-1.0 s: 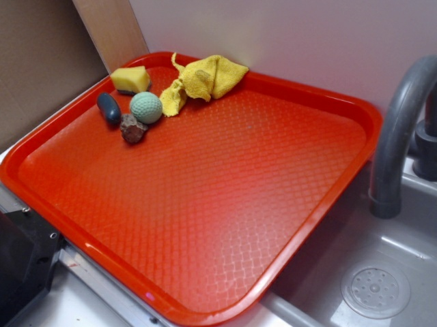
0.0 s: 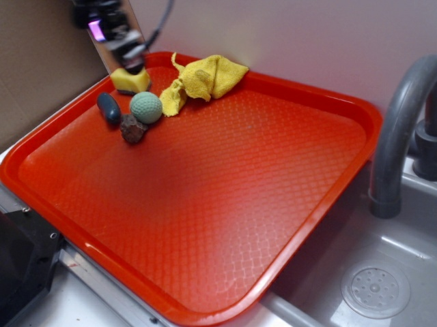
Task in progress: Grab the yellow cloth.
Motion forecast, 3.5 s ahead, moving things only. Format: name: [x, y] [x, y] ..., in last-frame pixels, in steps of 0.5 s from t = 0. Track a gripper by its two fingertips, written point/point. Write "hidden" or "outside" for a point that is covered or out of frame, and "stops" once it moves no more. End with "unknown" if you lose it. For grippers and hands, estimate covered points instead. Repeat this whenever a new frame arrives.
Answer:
yellow cloth: [203, 81] [203, 81] [203, 81] [204, 81] [205, 80] [201, 73] [188, 67] [167, 68]
robot's right gripper: [102, 36]/[127, 58] [157, 36]/[183, 59] [157, 36]/[183, 59] [182, 72]/[204, 95] [189, 79]/[200, 90] [169, 50]/[176, 57] [158, 41]/[166, 48] outside

